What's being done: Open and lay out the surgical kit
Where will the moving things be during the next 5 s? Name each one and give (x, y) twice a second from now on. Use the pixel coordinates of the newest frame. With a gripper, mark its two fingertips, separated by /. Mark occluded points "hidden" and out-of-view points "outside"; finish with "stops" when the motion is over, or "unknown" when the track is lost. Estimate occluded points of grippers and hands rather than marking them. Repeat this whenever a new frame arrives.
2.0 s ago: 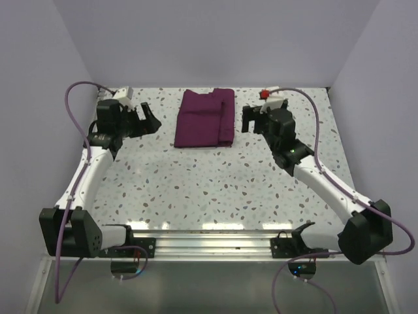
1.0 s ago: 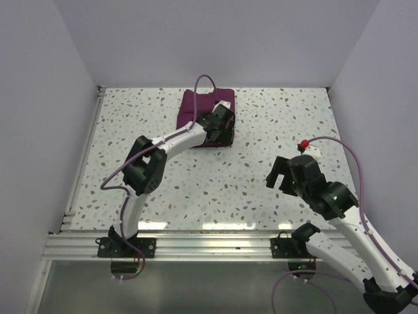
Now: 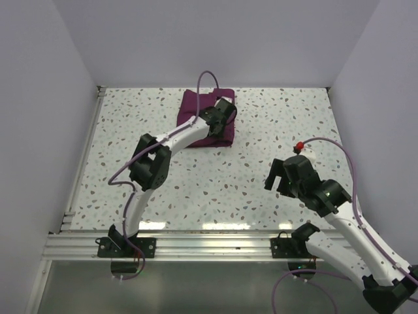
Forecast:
purple surgical cloth: (205, 119) (197, 118) (184, 120) (184, 120) (186, 122) (194, 129) (203, 139) stops
robot's left gripper: (214, 134)/(214, 134) (156, 115)/(156, 115) (139, 162)/(158, 156) (132, 151)/(148, 142) (142, 138)/(142, 138) (142, 149)/(142, 149) (142, 157)/(142, 157) (143, 158)/(143, 158) (143, 162)/(143, 162) (142, 165)/(142, 165) (142, 166)/(142, 166)
robot's right gripper: (266, 181)/(289, 188) (236, 147)/(258, 150) (196, 129)/(216, 132) (202, 135)/(214, 137) (213, 139)/(213, 139) (262, 142)/(262, 143) (269, 164)/(290, 170) (259, 116)/(278, 125) (262, 112)/(274, 119) (262, 110)/(270, 115) (267, 112)/(267, 112)

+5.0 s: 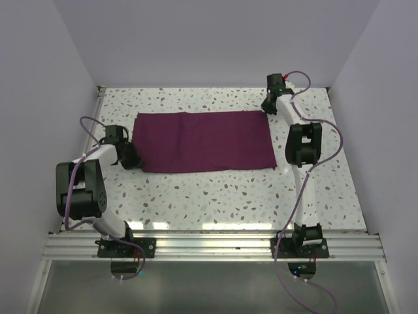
purple surgical cloth: (204, 141) (204, 141) (202, 142) (199, 142) (201, 167) (204, 181) (204, 181) (203, 179) (202, 174) (200, 164) (200, 164)
steel instrument tray: hidden hidden hidden (210, 147) (210, 147) (210, 147) (210, 147) (211, 146) (211, 142) (208, 132) (208, 131)
steel tweezers: hidden hidden hidden hidden (191, 150) (191, 150) (191, 150) (192, 149) (192, 145) (190, 134) (190, 133)
flat steel scalpel handle: hidden hidden hidden hidden (190, 145) (190, 145) (190, 145) (190, 143) (190, 139) (189, 130) (189, 129)
steel tweezers: hidden hidden hidden hidden (204, 148) (204, 148) (204, 148) (205, 147) (205, 143) (203, 132) (203, 132)
steel scissors: hidden hidden hidden hidden (211, 150) (211, 150) (211, 150) (211, 149) (211, 146) (209, 135) (209, 134)
ring-handled steel forceps: hidden hidden hidden hidden (206, 150) (206, 150) (206, 150) (206, 149) (206, 146) (204, 135) (204, 134)
robot's left gripper: (142, 166)/(142, 166) (132, 168)/(149, 159) (126, 154)/(144, 145) (122, 150)/(141, 141) (122, 147)/(140, 137) (123, 147)/(141, 137) (130, 139)/(145, 130) (140, 130)/(143, 128) (146, 119)/(146, 119) (141, 109)/(141, 109) (129, 109)/(143, 98)
robot's right gripper: (267, 112)/(267, 112) (265, 115)/(265, 115) (260, 99)/(260, 99) (230, 169)/(230, 169) (275, 219)/(275, 219) (253, 188)/(279, 189) (261, 129)/(282, 136) (263, 124)/(278, 131) (256, 117)/(256, 117) (261, 109)/(261, 109) (274, 111)/(285, 122)

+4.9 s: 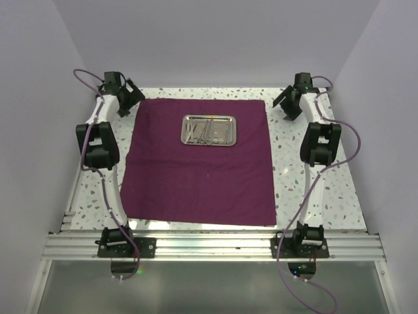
steel instrument tray: (208, 131) (208, 131) (208, 131) (208, 131) (208, 131) (208, 131) (205, 132) (202, 132) stops
steel tweezers: (190, 133) (190, 133) (190, 133) (190, 133) (190, 133) (189, 134) (187, 134) (184, 135) (183, 135) (180, 133) hidden
robot's left gripper: (131, 112)/(144, 100) (148, 95)/(161, 86) (177, 110)/(186, 108) (183, 135)/(191, 135) (184, 135)/(191, 136) (186, 137)/(190, 137) (187, 138)/(187, 138) (179, 141)/(179, 141) (176, 140)/(176, 140) (167, 134)/(168, 134) (158, 181)/(159, 181)
robot's right gripper: (274, 108)/(284, 118) (257, 129)/(270, 137) (258, 144)/(273, 150) (260, 151)/(276, 156) (261, 153)/(277, 157) (262, 154)/(278, 158) (263, 155)/(279, 158) (263, 155)/(279, 159) (268, 157)/(285, 162) (265, 165)/(281, 170) (264, 175)/(281, 180)

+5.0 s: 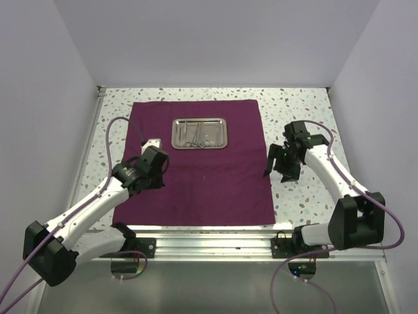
flat steel scalpel handle: (185, 132) (185, 132) (185, 132) (185, 132) (185, 132) (186, 131) (192, 129) (199, 132) stops
robot's left gripper: (156, 181)/(157, 181) (156, 197)/(166, 195) (162, 155)/(179, 152) (175, 130)/(183, 129) (177, 131)/(183, 130) (181, 129)/(181, 129) (185, 119)/(187, 119) (184, 120)/(190, 120) (203, 124)/(211, 125) (205, 123)/(213, 124) (203, 118)/(212, 119)
robot's right gripper: (264, 175)/(281, 181) (264, 178)/(281, 183) (265, 179)/(282, 184) (268, 175)/(285, 181) (270, 176)/(287, 181) (271, 177)/(289, 181) (271, 177)/(289, 181) (270, 181)/(288, 186) stops

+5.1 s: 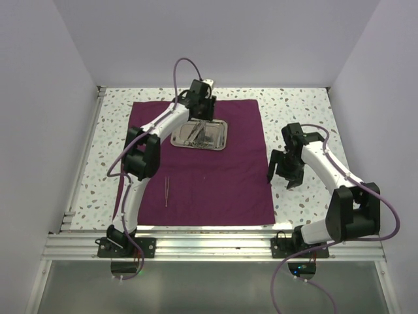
flat steel scalpel handle: (199, 132) (199, 132) (200, 130) (196, 121) (170, 154) (158, 192) (158, 199) stops
steel tweezers: (193, 132) (193, 132) (193, 132) (193, 132) (193, 132) (193, 132) (193, 132) (193, 132) (192, 132) (187, 130) (173, 144)
robot's left gripper: (203, 116)/(212, 118) (204, 123)/(210, 124) (205, 122)/(205, 122) (200, 105)/(200, 105) (176, 119)/(176, 119) (158, 179)/(158, 179) (157, 157)/(169, 156) (182, 129)/(192, 130) (191, 125)/(195, 125) (192, 124)/(192, 124) (176, 117)/(176, 117)

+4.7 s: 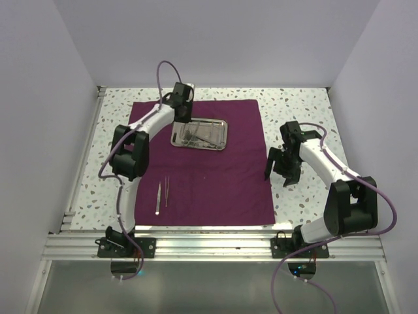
steel tweezers: (184, 129) (163, 159) (163, 191) stops
steel scissors: (208, 143) (208, 143) (208, 143) (208, 143) (208, 143) (208, 143) (208, 142) (207, 138) (204, 175) (205, 191) (206, 194)
robot's left gripper: (187, 121)/(187, 121) (166, 151)/(166, 151) (158, 182)/(165, 181) (178, 139)/(185, 139) (197, 137)/(205, 135) (204, 142)/(211, 139) (209, 138)/(209, 138) (207, 134)/(207, 134) (205, 150)/(205, 150) (205, 187)/(205, 187) (204, 178)/(213, 177)
robot's right gripper: (266, 179)/(283, 185) (262, 178)/(279, 184) (261, 180)/(277, 186) (261, 180)/(278, 186) (266, 183)/(283, 188) (268, 185)/(285, 191) (268, 185)/(285, 191) (268, 184)/(285, 190) (266, 186)/(283, 192) (263, 189)/(280, 194) (263, 188)/(280, 194)

